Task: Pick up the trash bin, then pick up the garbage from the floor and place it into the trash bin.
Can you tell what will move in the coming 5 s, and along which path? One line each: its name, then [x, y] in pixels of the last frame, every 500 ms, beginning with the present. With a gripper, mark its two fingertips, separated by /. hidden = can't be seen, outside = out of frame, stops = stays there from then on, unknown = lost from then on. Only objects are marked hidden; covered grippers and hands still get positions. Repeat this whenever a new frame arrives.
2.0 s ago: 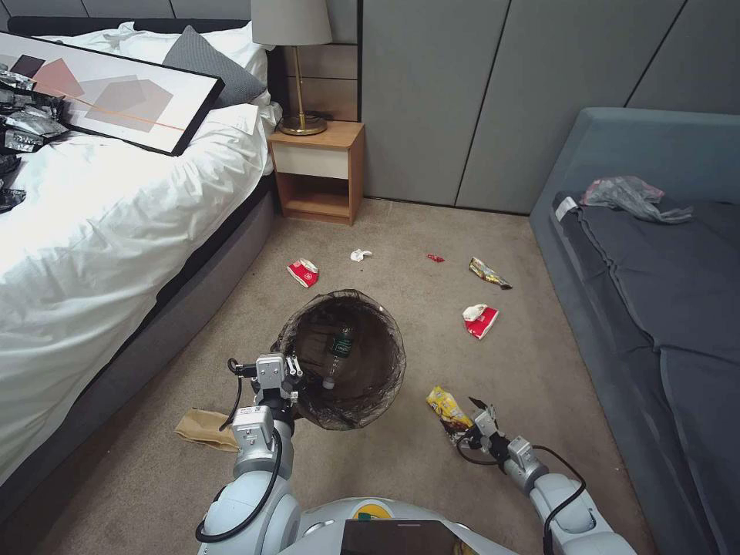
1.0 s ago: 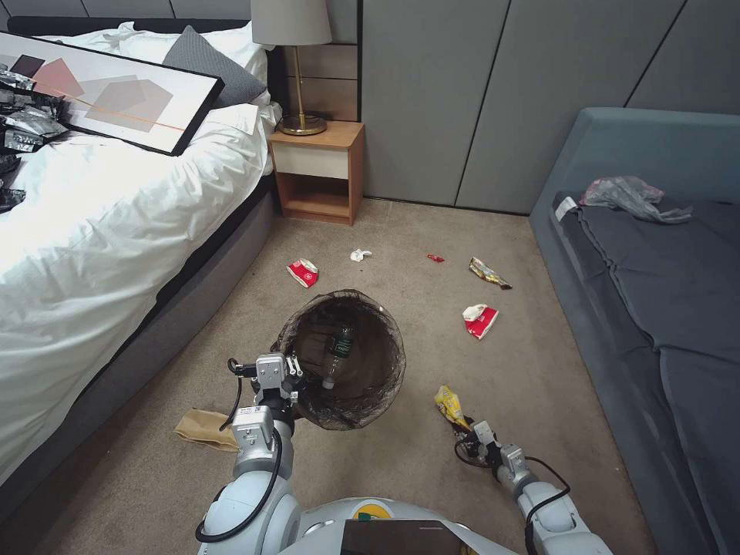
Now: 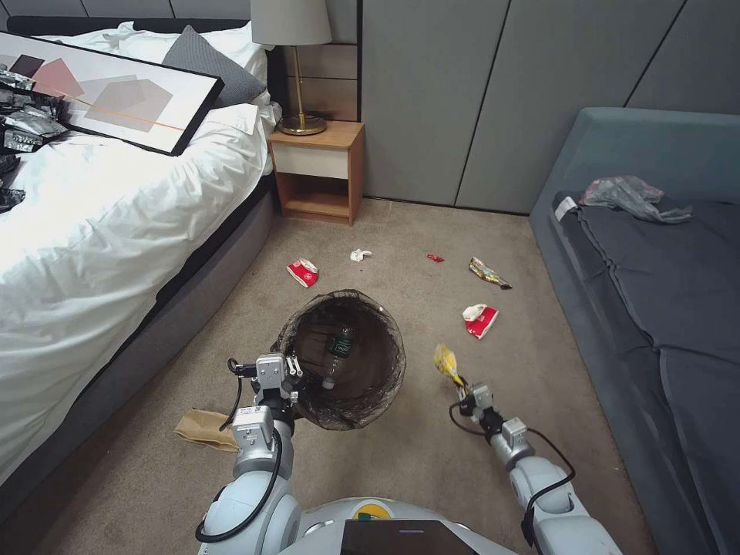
yellow snack bag: [449, 367] [416, 293] [347, 368] [343, 349] [343, 342] [345, 348] [322, 361] stops
robot's right gripper: [451, 368]/[451, 368] [414, 298]/[414, 298] [349, 371]/[349, 371] [342, 365]/[342, 365] [340, 349]/[339, 350] [347, 340]/[330, 362] [359, 335]/[328, 376] [405, 289]/[360, 319] [479, 314]/[425, 323] [524, 335]/[467, 334] [533, 336]/[474, 335]

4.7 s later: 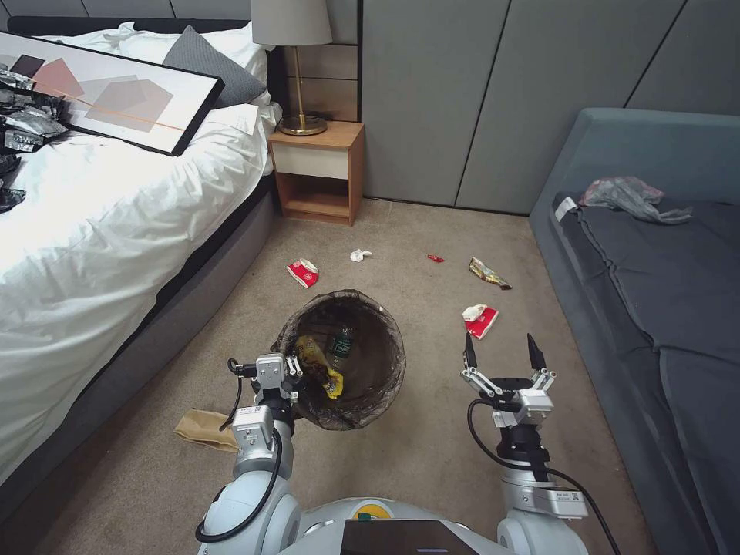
red and white paper container: [480, 320] [488, 342] [499, 372] [523, 434] [530, 458] [530, 458] [530, 458] [530, 458] [530, 458] [532, 460] [537, 463]
gold foil wrapper: [488, 273] [496, 289] [506, 310] [527, 354] [533, 368] stops
small red wrapper: [435, 258] [439, 271] [445, 290] [457, 327] [459, 340] stops
robot's right gripper: [527, 337]/[470, 336] [532, 336]/[474, 335] [532, 336]/[474, 334] [533, 334]/[476, 333] [535, 332]/[477, 333] [549, 358]/[492, 350] [563, 406]/[508, 396] [554, 452]/[506, 439] [556, 453]/[510, 439] [553, 458]/[520, 445] [543, 462]/[535, 459]

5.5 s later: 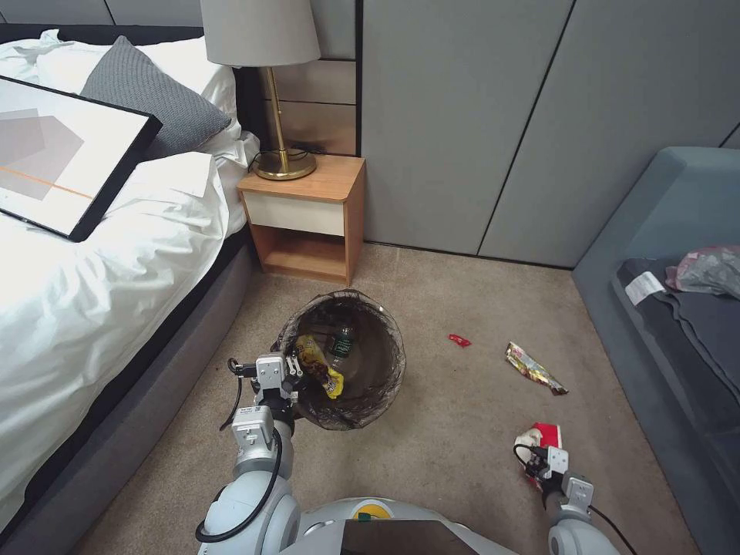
red and white paper container: [540, 451] [506, 357] [397, 305] [339, 348] [328, 379] [340, 366] [354, 347] [358, 349] [361, 350] [345, 363] [333, 372]
robot's right gripper: [539, 454]/[539, 454] [512, 353]/[512, 353] [387, 327]/[387, 327] [344, 358]/[344, 358] [343, 354]/[336, 365] [353, 344]/[331, 381] [400, 303]/[359, 335] [404, 302]/[362, 330] [402, 313]/[361, 342] [400, 323]/[361, 351] [411, 326]/[372, 354]

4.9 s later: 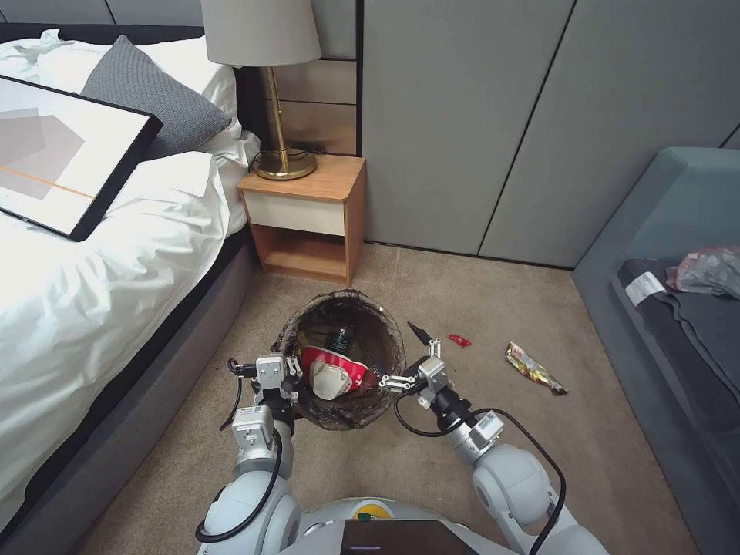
gold foil wrapper: [533, 368] [533, 368] [533, 368] [533, 368] [535, 370] hidden [561, 422] stops
small red wrapper: [459, 340] [459, 340] [459, 340] [459, 340] [460, 342] [467, 366] [473, 381] stops
robot's right gripper: [407, 325]/[368, 353] [431, 315]/[389, 340] [564, 341]/[503, 337] [571, 350]/[510, 345] [573, 350]/[512, 344] [575, 348]/[514, 343] [575, 344]/[513, 342] [591, 333]/[529, 334] [583, 346]/[536, 356] [562, 390]/[532, 413] [568, 414]/[538, 435]

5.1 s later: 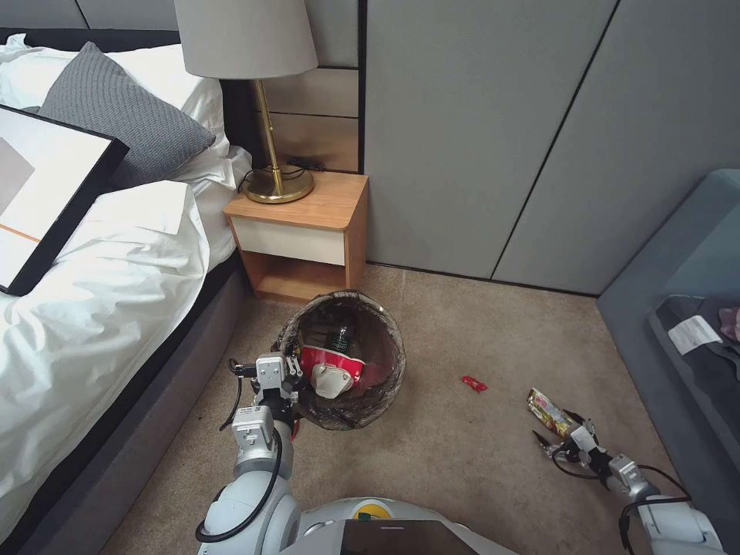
gold foil wrapper: [561, 422] [558, 421] [548, 415] [544, 401] [541, 387] [524, 371] [456, 349] [388, 326] [350, 326] [343, 337] [338, 351]
robot's right gripper: [570, 415]/[539, 434] [576, 416]/[543, 431] [567, 417]/[546, 424] [554, 419]/[545, 420] [554, 421]/[553, 421] [545, 395]/[545, 395] [443, 295]/[443, 295] [380, 310]/[380, 310] [342, 318]/[341, 319] [340, 334]/[329, 343] [354, 330]/[326, 356]

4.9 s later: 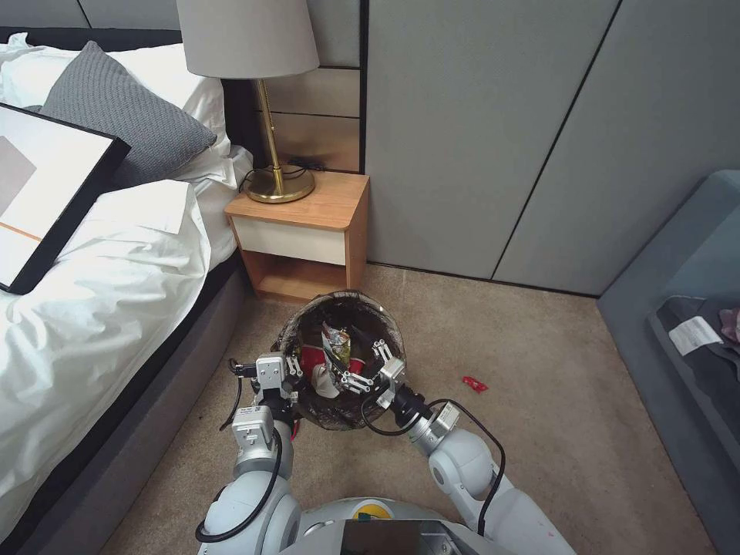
gold foil wrapper: [336, 350] [343, 355] [348, 354] [352, 352] stops
robot's right gripper: [352, 331]/[327, 354] [385, 301]/[346, 332] [462, 284]/[410, 299] [527, 322]/[467, 325] [524, 293]/[473, 301] [493, 317]/[459, 336] [486, 351]/[461, 376] [480, 366]/[458, 389] [490, 370]/[465, 389] [490, 371]/[464, 387] [479, 378]/[461, 387]

